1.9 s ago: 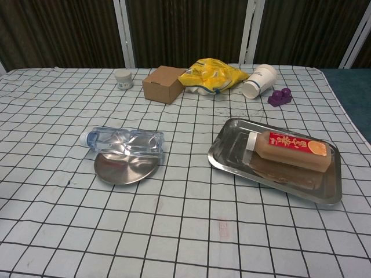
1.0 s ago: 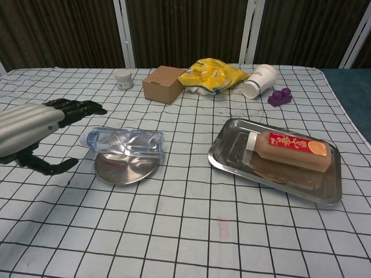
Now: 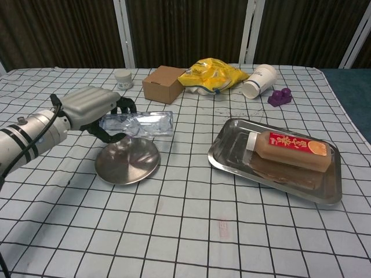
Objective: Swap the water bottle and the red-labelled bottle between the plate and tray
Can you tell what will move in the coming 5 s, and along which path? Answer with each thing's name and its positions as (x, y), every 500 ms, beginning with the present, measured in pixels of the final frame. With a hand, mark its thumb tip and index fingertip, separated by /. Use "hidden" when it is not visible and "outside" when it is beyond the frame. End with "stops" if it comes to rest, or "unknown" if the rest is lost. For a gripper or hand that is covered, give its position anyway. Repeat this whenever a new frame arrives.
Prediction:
clear water bottle: (134, 125) (144, 97) (155, 118) stops
red-labelled juice bottle: (290, 150) (290, 150) (290, 150) (290, 150) (290, 150) (290, 150) (291, 152) (261, 161) (217, 192) (198, 205) (195, 206)
left robot hand: (126, 134)/(134, 113) (139, 107)/(144, 86) (141, 123)/(156, 90) (126, 115)/(144, 76) outside outside outside outside outside outside outside
right robot hand: outside outside outside outside (297, 164)/(282, 105) (287, 163)/(275, 118) (281, 163)/(278, 130) (251, 177)/(244, 139) (209, 213)/(198, 169) (203, 207)/(180, 149) (189, 141)/(177, 91)

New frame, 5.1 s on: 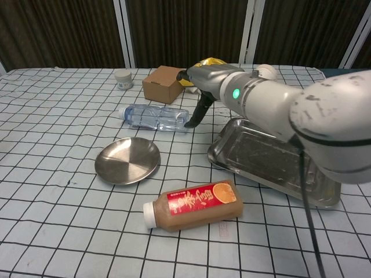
clear water bottle: (155, 118) (155, 118) (155, 126) (158, 98) (266, 104) (295, 143) (298, 153) (303, 156) stops
left robot hand: outside outside outside outside outside outside outside outside (48, 230)/(99, 162) (182, 231)/(227, 167) (190, 231)/(225, 177)
right robot hand: (185, 126)/(177, 79) (163, 129)/(161, 89) (154, 141)/(158, 112) (159, 113)/(163, 86) (268, 121)/(267, 88) (297, 159)/(293, 127) (311, 164)/(287, 112) outside outside outside outside

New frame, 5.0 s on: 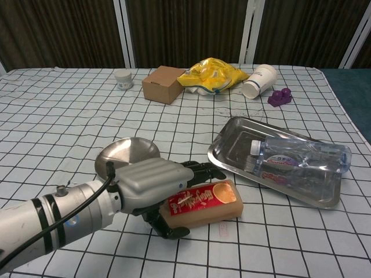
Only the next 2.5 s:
red-labelled juice bottle: (195, 206) (195, 202) (174, 160) (133, 143) (127, 148) (128, 152)
left robot hand: (190, 231)/(225, 177) (195, 219)/(219, 179) (175, 175)/(199, 137) (134, 155)/(154, 124) (123, 159)/(148, 122) (94, 145)/(124, 98)

